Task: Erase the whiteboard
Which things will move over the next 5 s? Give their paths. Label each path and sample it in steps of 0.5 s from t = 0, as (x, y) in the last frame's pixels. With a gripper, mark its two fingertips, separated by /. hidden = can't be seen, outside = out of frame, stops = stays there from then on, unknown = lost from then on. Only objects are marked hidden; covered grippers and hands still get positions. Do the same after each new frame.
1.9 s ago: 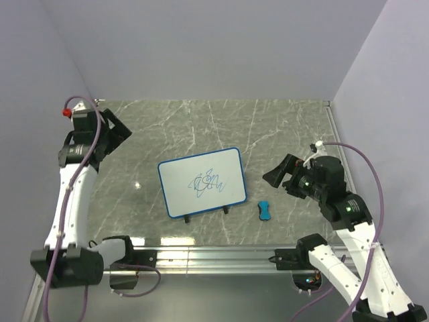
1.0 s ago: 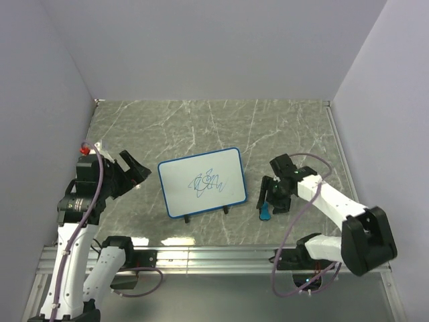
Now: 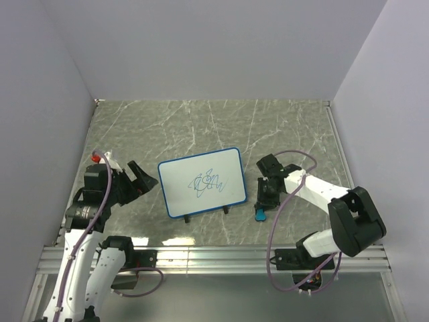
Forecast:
blue bone-shaped eraser: (260, 212) (256, 195) (261, 187) (231, 188) (192, 192) (183, 184) (206, 195) (209, 194) (194, 188) (212, 196) (206, 179)
robot's left gripper: (138, 191)/(156, 180) (153, 184)/(163, 173) (164, 182)/(167, 177) (171, 185)/(173, 183) (172, 186)/(172, 186) (173, 188)/(174, 188) (176, 191)/(176, 191) stops
robot's right gripper: (257, 208)/(262, 209) (254, 190)/(259, 191) (259, 183)/(264, 184) (234, 179)/(239, 179) (186, 192)/(190, 191) (181, 178)/(185, 177) (206, 188)/(210, 188) (210, 194)/(215, 194) (189, 181)/(193, 181) (212, 193)/(216, 193) (206, 176)/(210, 176)

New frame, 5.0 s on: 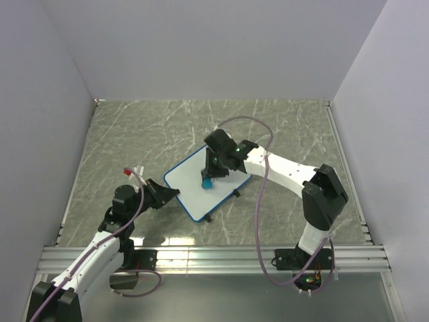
blue bone-shaped eraser: (206, 179) (207, 173) (208, 168) (205, 158) (219, 168) (228, 174) (231, 162) (226, 171) (224, 176) (244, 177) (259, 178)
robot's right gripper: (206, 175)/(210, 176) (203, 166)/(208, 166) (220, 183)/(225, 183) (200, 148)/(204, 149) (225, 172)/(229, 173) (224, 167)/(228, 168) (227, 153)/(231, 155) (228, 167)/(232, 169) (224, 172)/(228, 174) (241, 173)/(244, 176) (260, 176)/(263, 179)

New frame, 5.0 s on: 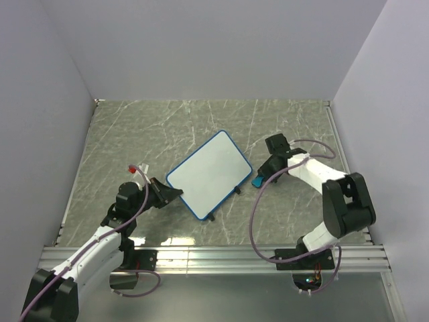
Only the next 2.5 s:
blue bone-shaped eraser: (260, 178) (268, 198) (274, 205) (276, 209) stops
robot's left gripper: (180, 192)/(181, 191) (179, 191)/(180, 191) (172, 197)/(181, 191) (167, 196)/(180, 187) (156, 184)/(171, 177) (141, 183)/(161, 176)
robot's right gripper: (260, 176)/(264, 179) (268, 194)/(271, 197) (265, 193)/(279, 204) (260, 191)/(275, 202) (243, 176)/(258, 180) (270, 194)/(284, 194)

